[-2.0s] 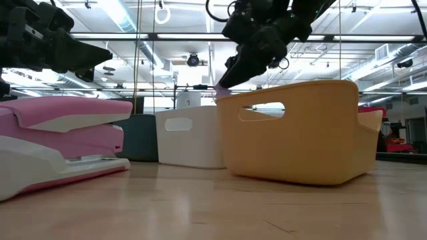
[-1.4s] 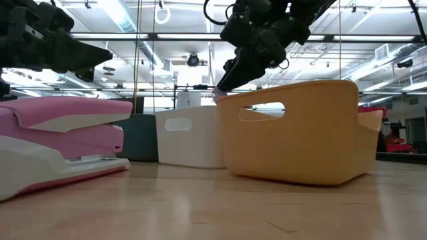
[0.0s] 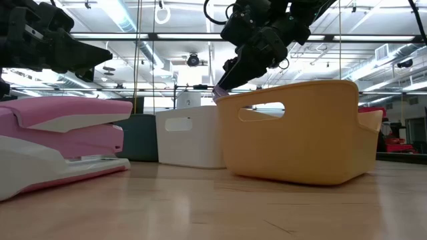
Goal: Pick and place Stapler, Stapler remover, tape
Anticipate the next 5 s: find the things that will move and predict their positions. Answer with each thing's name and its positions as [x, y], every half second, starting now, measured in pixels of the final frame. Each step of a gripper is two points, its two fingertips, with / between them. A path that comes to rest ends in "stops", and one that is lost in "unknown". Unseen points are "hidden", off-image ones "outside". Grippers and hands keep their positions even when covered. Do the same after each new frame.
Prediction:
robot's right gripper: [221, 89]/[215, 93] [223, 88]/[214, 95] [223, 88]/[215, 95] [234, 78]/[227, 84] [266, 76]/[257, 83] [307, 89]/[295, 93] [348, 103]/[329, 107] [370, 133]/[347, 132] [374, 144]/[349, 142] [368, 151]/[344, 147] [364, 150]/[345, 147]

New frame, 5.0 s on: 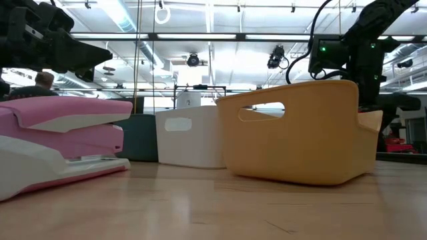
robot's right gripper: [364, 150]/[345, 147] [362, 150]/[347, 148] [362, 150]/[347, 148] [340, 130]/[328, 129] [303, 95]/[295, 95] [297, 91]/[289, 91] [263, 69]/[256, 70] [252, 71]/[245, 72] [247, 98]/[238, 98] [241, 126]/[232, 125] [241, 138]/[231, 135]

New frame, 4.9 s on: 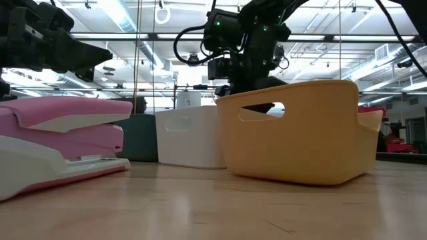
robot's right gripper: [241, 138]/[232, 135] [236, 137]/[229, 134] [237, 137]/[228, 133] [238, 126]/[227, 122] [246, 90]/[238, 89] [257, 93]/[249, 92] [274, 116]/[265, 115] [280, 133]/[271, 131] [278, 134]/[269, 131] [281, 149]/[272, 146] [280, 149]/[273, 147]

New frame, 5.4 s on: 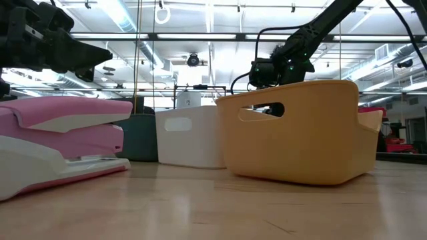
green tape roll: hidden hidden hidden [257, 109] [228, 77] [216, 66] [206, 40] [200, 39] [199, 37] [191, 13] [193, 15]
robot's right gripper: [278, 149]/[274, 147] [278, 148]/[275, 147] [276, 142]/[274, 141] [259, 109]/[257, 109] [234, 79]/[231, 79] [221, 68]/[218, 68] [209, 41]/[207, 42] [203, 37]/[201, 38] [202, 35]/[200, 36] outside outside

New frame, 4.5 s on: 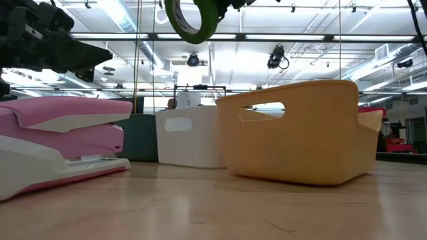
green tape roll: [191, 13] [193, 15] [190, 11] [190, 11] [190, 11] [191, 6] [191, 0] hidden hidden hidden hidden
robot's left gripper: [110, 56]/[108, 55] [110, 56]/[108, 55] [110, 55]/[108, 53] [110, 28]/[109, 25] [121, 7]/[120, 4] outside outside outside outside outside outside

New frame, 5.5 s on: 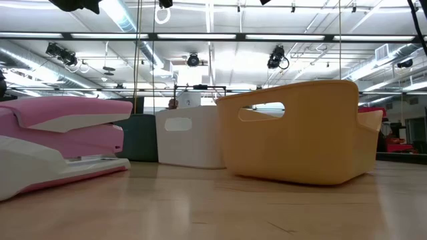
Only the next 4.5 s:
green tape roll: hidden hidden hidden hidden hidden [212, 19] [199, 45] [182, 77] [165, 110] [156, 117]
robot's left gripper: outside outside outside outside outside [195, 7]/outside [190, 44]/[190, 37] [172, 80]/[174, 74] [156, 97]/[159, 92] [148, 103]/[152, 99]

